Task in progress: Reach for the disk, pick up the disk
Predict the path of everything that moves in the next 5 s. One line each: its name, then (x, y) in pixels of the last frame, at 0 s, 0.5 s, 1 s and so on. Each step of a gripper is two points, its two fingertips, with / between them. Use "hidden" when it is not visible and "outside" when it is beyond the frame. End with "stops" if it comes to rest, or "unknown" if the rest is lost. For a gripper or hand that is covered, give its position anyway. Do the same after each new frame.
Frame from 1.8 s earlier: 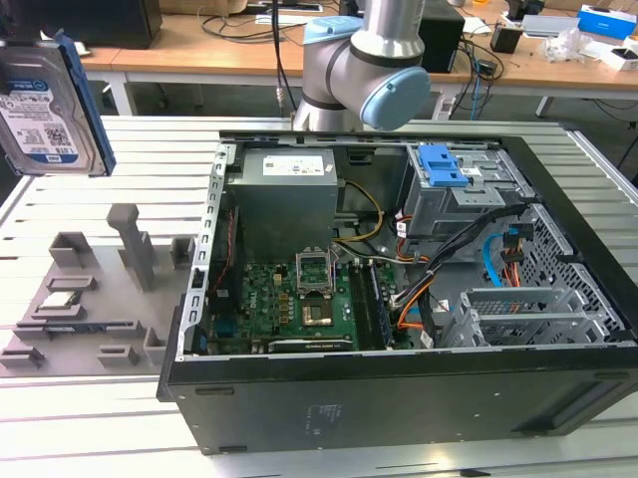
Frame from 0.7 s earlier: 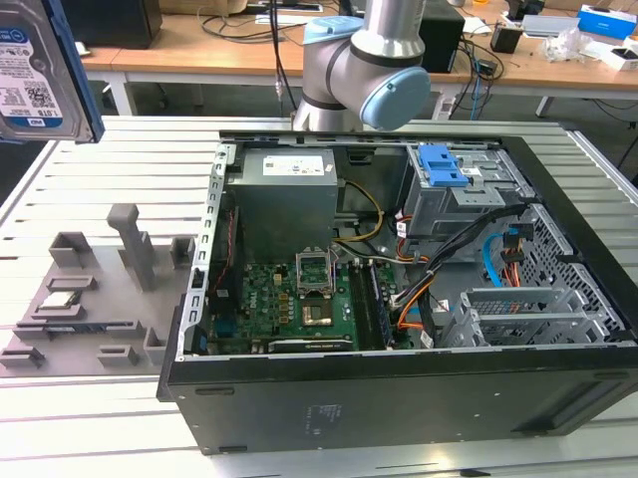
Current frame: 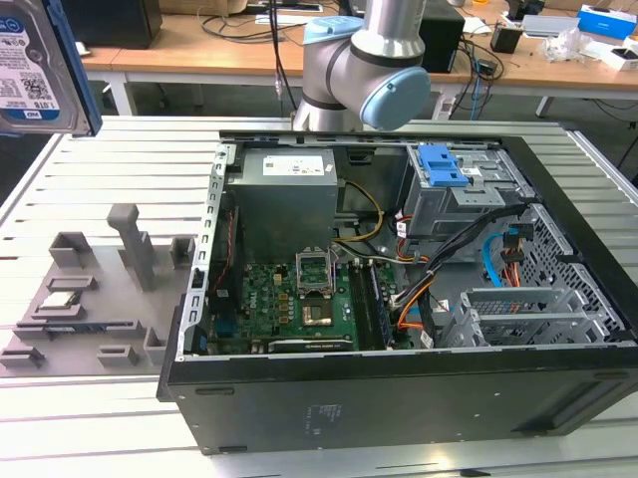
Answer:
hard disk in blue caddy: (27, 63) (26, 58) (23, 51) (21, 44) (17, 33) (14, 25) (12, 19) (10, 11) (8, 5) stops

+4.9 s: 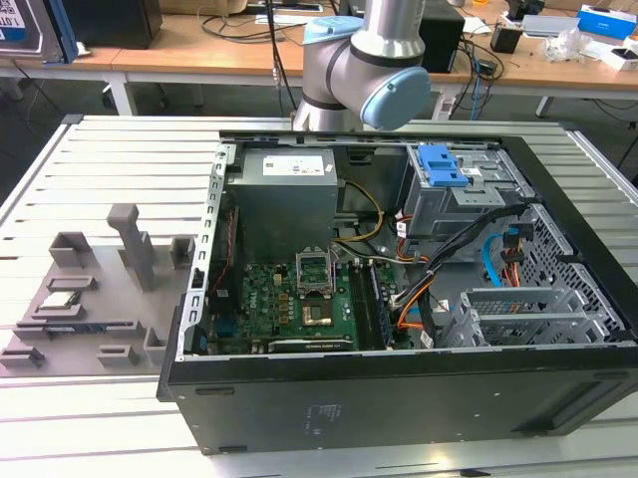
hard disk in blue caddy: (8, 5) (28, 5) (48, 4) (69, 4) (91, 5) (111, 6) (129, 7) (150, 10) (171, 13) (192, 17) (212, 20)

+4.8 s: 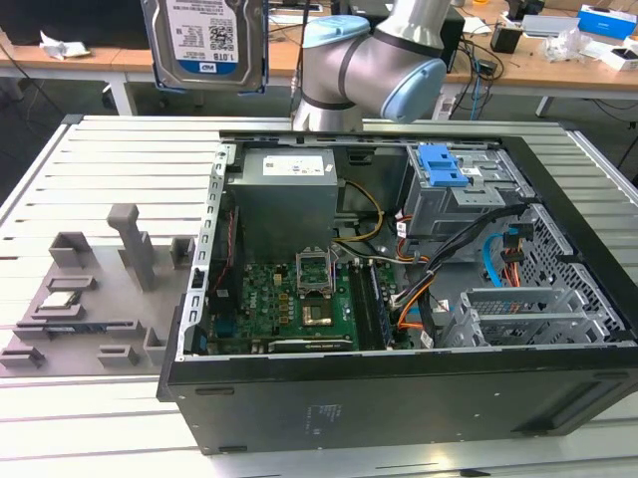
hard disk in blue caddy: (205, 19) (221, 22) (233, 25) (246, 28) (260, 31) (274, 36) (286, 40) (298, 44) (310, 48) (322, 52) (330, 57)
black robot gripper: outside outside outside outside outside (251, 3)/(253, 0) (264, 8)/(266, 3) (277, 13)/(278, 7) (290, 18)/(291, 10) (303, 23)/(303, 14) (312, 29)/(312, 20)

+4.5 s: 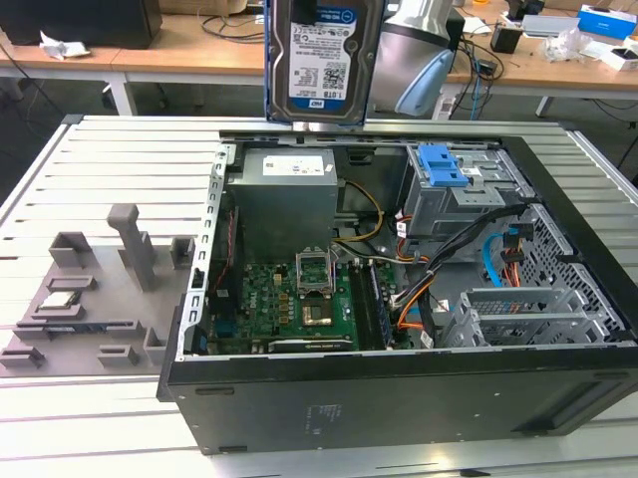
hard disk in blue caddy: (322, 52) (330, 57) (338, 63) (346, 68) (354, 74) (355, 77) (357, 80) (358, 83) (360, 86) stops
black robot gripper: (303, 23)/(303, 14) (312, 29)/(312, 20) (320, 35)/(320, 25) (329, 42)/(328, 31) (338, 48)/(337, 37) (339, 51)/(338, 40) (340, 55)/(339, 44) (342, 58)/(341, 47) (343, 62)/(342, 51) stops

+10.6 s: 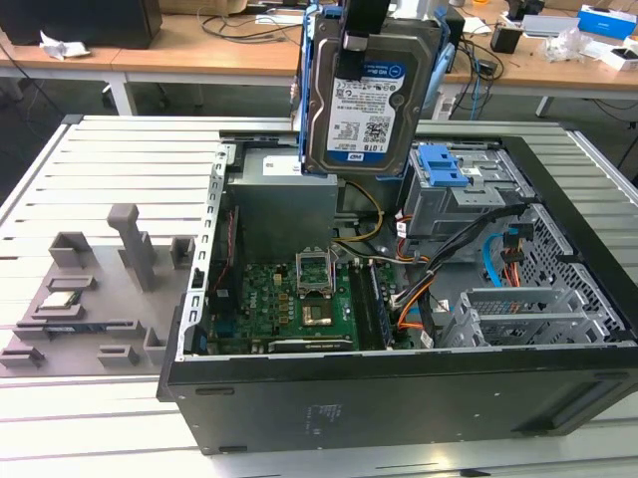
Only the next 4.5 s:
hard disk in blue caddy: (368, 100) (368, 101) (368, 102) (369, 103) (370, 105) (371, 108) (372, 110) (372, 113) (375, 120) (381, 140)
black robot gripper: (348, 79)/(347, 67) (349, 80)/(348, 68) (349, 81)/(348, 69) (349, 82)/(348, 71) (349, 85)/(348, 73) (350, 87)/(349, 75) (351, 89)/(350, 76) (352, 93)/(350, 80) (354, 101)/(352, 87) (359, 120)/(357, 106)

